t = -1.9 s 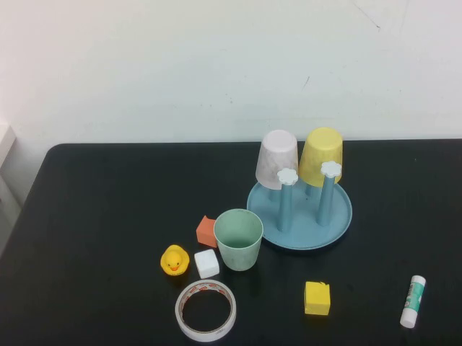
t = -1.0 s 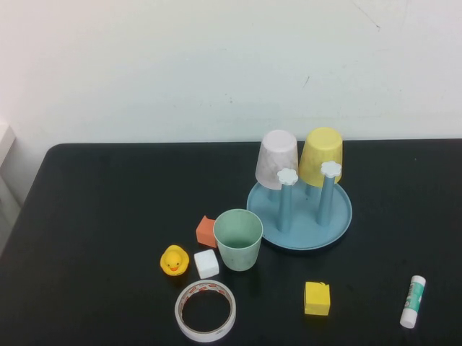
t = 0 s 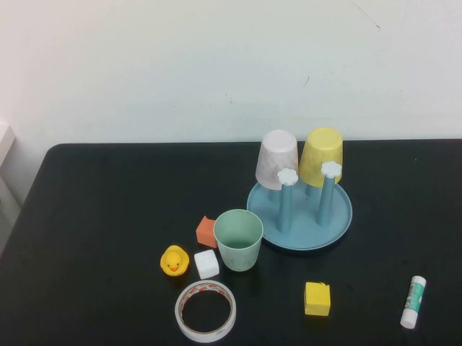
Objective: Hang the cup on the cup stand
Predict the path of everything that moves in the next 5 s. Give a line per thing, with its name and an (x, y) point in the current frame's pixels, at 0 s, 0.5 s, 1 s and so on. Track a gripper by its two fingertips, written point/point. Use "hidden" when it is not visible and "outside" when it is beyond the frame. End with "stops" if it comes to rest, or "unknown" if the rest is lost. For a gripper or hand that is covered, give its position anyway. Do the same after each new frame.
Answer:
green plastic cup: (238, 239) (238, 239) (238, 239) (238, 239) (238, 239) (238, 239) (238, 239) (238, 239) (242, 241) (240, 245) (219, 177)
robot's right gripper: outside outside outside outside outside outside (283, 224)/(302, 220) (254, 226)/(278, 225) (255, 246)/(277, 245) (263, 243)/(265, 243) (244, 173)/(246, 173)

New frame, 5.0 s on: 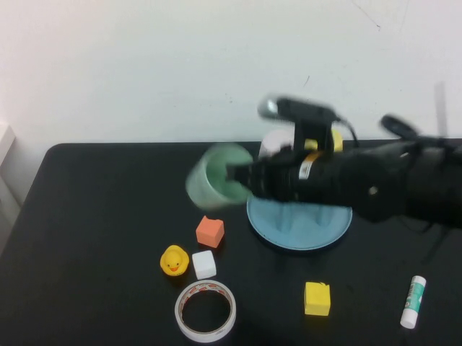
green plastic cup: (219, 177) (135, 145) (98, 182) (67, 222) (36, 263) (23, 279) (24, 277) (25, 275) (57, 208) (90, 142) (173, 121)
robot's left gripper: outside (39, 290)/(37, 283) (22, 272)/outside (6, 272)/outside (22, 279)/outside (19, 275)/outside (16, 274)/outside (10, 272)/outside outside (82, 93)/(131, 124) (192, 69)/(230, 92)
robot's right gripper: (244, 173)/(246, 173) (163, 128)/(165, 127) (120, 144)/(121, 143) (59, 186)/(60, 184) (16, 220)/(17, 217) (17, 225)/(19, 218) (22, 235)/(37, 196) (67, 230)/(81, 192) (146, 272)/(160, 226) (332, 251)/(332, 249) outside

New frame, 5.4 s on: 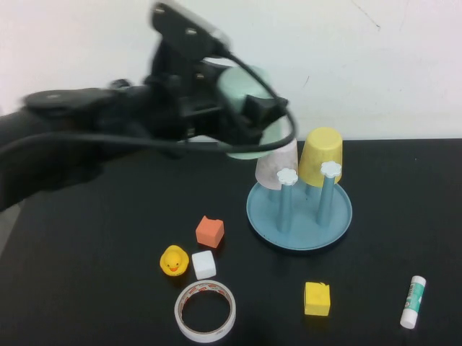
green plastic cup: (250, 113) (269, 149) (282, 171) (281, 150) (280, 153) (286, 187) (284, 193) (280, 193) (276, 193) stops
robot's left gripper: (274, 88)/(311, 111) (297, 130)/(327, 145) (305, 157)/(334, 173) (305, 137)/(334, 156) (303, 129)/(333, 149) (291, 155)/(328, 174) (294, 120)/(316, 132) outside outside (71, 57)/(72, 57) (75, 86)/(75, 86)

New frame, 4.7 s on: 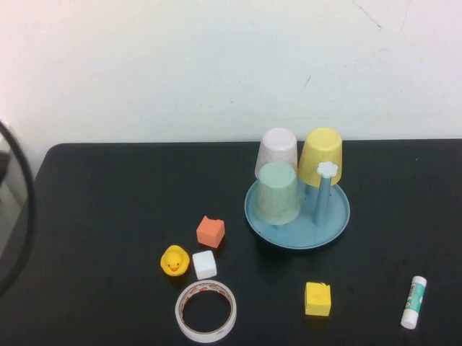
robot's left gripper: outside (242, 194)/(242, 194) (125, 208)/(125, 208) (63, 174)/(63, 175) (12, 229)/(12, 230) outside outside outside outside outside outside

